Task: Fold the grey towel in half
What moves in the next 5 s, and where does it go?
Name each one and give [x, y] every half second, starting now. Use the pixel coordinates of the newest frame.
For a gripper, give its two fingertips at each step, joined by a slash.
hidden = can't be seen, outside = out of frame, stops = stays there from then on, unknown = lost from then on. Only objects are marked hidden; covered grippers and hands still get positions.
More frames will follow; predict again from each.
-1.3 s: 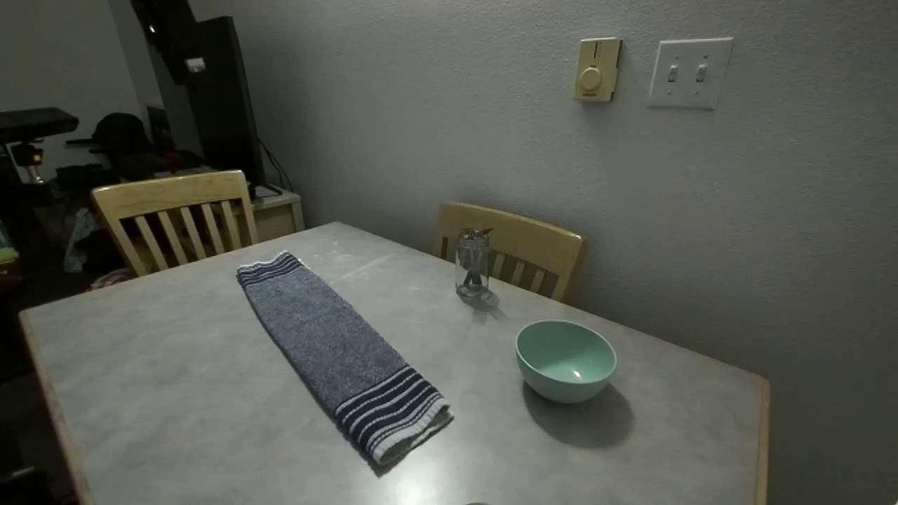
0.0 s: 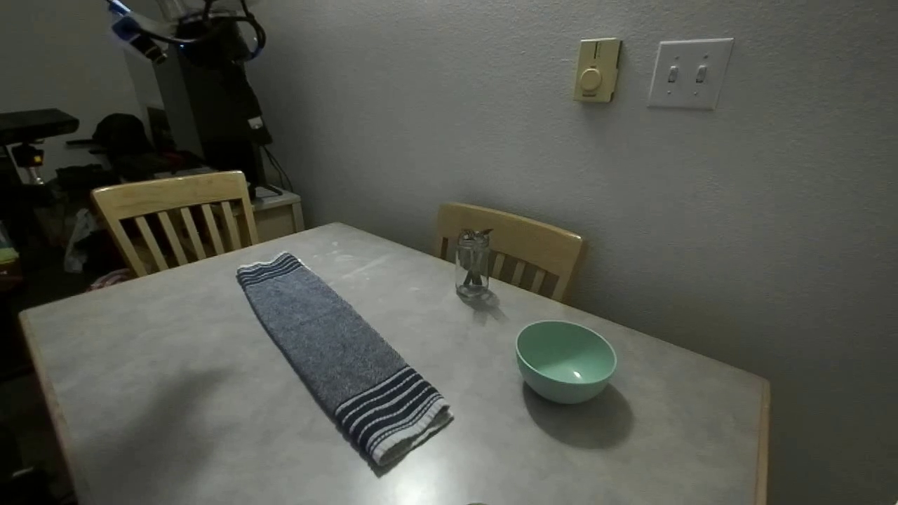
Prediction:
gripper: [269, 141]/[264, 139] [274, 145]/[268, 142] [278, 155]/[269, 152] [301, 183]/[282, 179] [306, 196]/[281, 192] [303, 198]/[278, 195] [290, 226]/[261, 221] [287, 231]/[257, 227] [259, 242]/[240, 236] [248, 252]/[239, 247] [253, 264]/[247, 260]

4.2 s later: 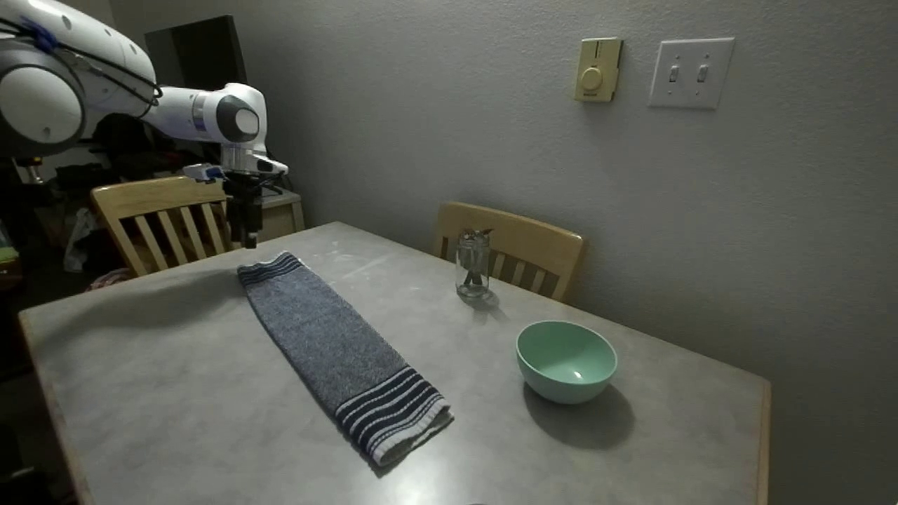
gripper: [252, 246]/[237, 240] [250, 257]/[243, 253] [255, 266]/[249, 262] [266, 264]/[259, 260] [267, 268]/[259, 264] [268, 260]/[255, 256] [272, 260]/[257, 257] [275, 266]/[259, 263] stops

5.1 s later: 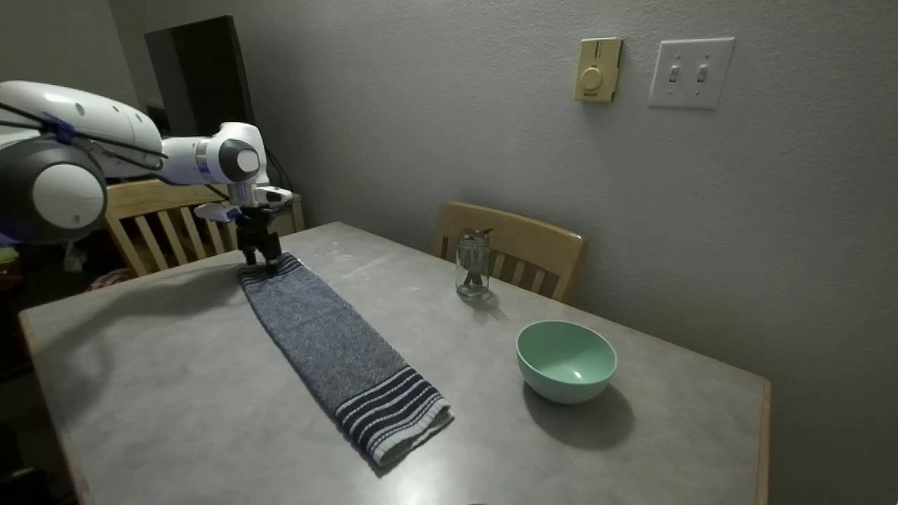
grey striped towel: [338, 353] [336, 352] [333, 348] [327, 344] [322, 341] [320, 336] [315, 327] [311, 321] [310, 320] [309, 315] [304, 305]
gripper: [273, 271]/[253, 266] [268, 270]/[256, 267] [262, 270]/[260, 269] [248, 267]/[245, 266] [239, 252]/[236, 252] [241, 239]/[238, 239] [245, 223]/[242, 223] [247, 214]/[244, 214] [247, 214]/[244, 214] [256, 207]/[254, 207] [254, 187]/[253, 187]

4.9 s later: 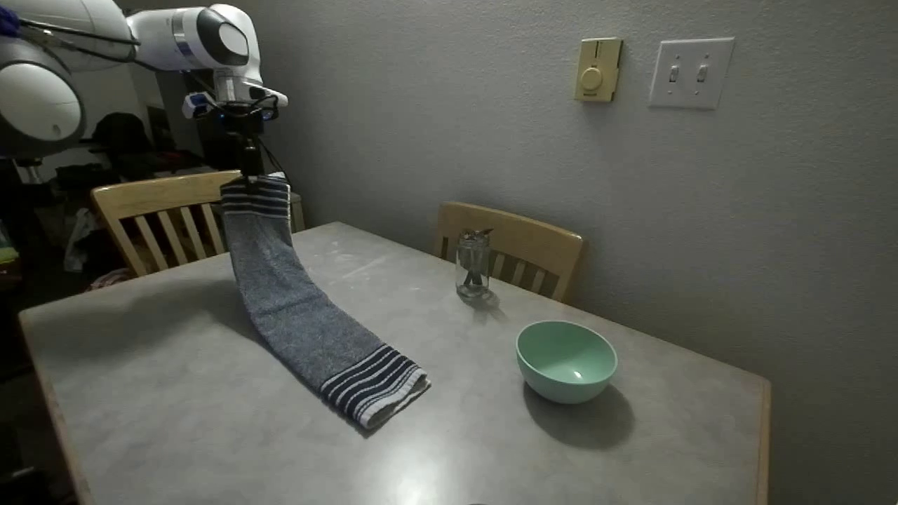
grey striped towel: [306, 309] [301, 295] [304, 292] [308, 289] [312, 285] [314, 282] [316, 281] [317, 280] [315, 279] stops
gripper: [255, 192]/[254, 192] [261, 177]/[261, 176] [264, 175]/[263, 175] [272, 176]/[272, 176] [291, 168]/[292, 167] [297, 161]/[298, 161] [296, 160]/[298, 160] [302, 157]/[303, 156] [296, 158]/[298, 158] [280, 165]/[282, 164] [289, 166]/[291, 166]

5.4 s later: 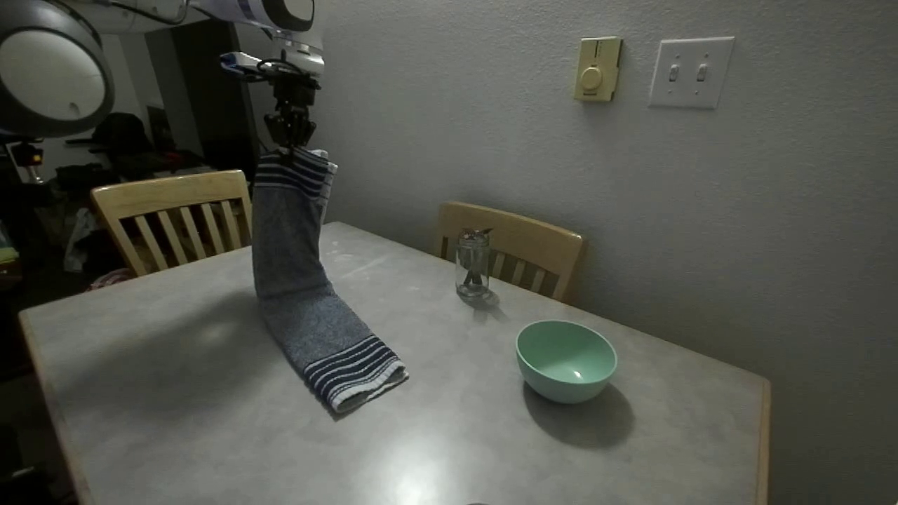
grey striped towel: [312, 282] [315, 282] [321, 282] [323, 282] [320, 285] [320, 289] [320, 293] [321, 298] [319, 307] [313, 315] [310, 311]
gripper: [289, 166]/[291, 165] [302, 167]/[305, 167] [327, 170]/[329, 170] [329, 170]/[331, 170] [325, 180]/[328, 180] [326, 190]/[329, 190] [340, 193]/[343, 194] [337, 201]/[340, 202] [320, 241]/[323, 242] [288, 251]/[290, 253] [280, 247]/[282, 251]

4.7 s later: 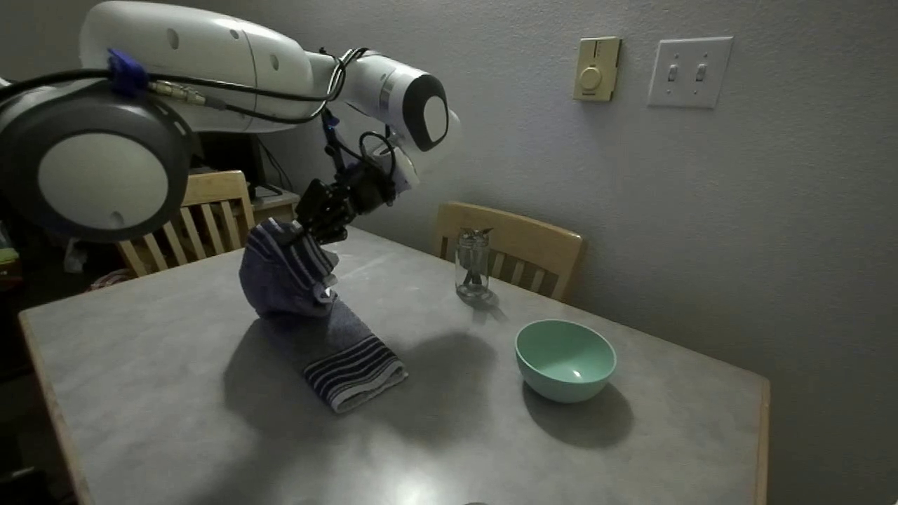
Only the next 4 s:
grey striped towel: [310, 311] [310, 311] [310, 311] [314, 320] [318, 328] [322, 331] [330, 318] [347, 338] [347, 376]
gripper: [281, 248]/[283, 251] [280, 247]/[282, 251] [285, 247]/[287, 250] [327, 257]/[327, 261] [341, 297]/[340, 300] [327, 273]/[326, 276] [355, 244]/[355, 248] [389, 260]/[389, 264] [403, 259]/[399, 281]

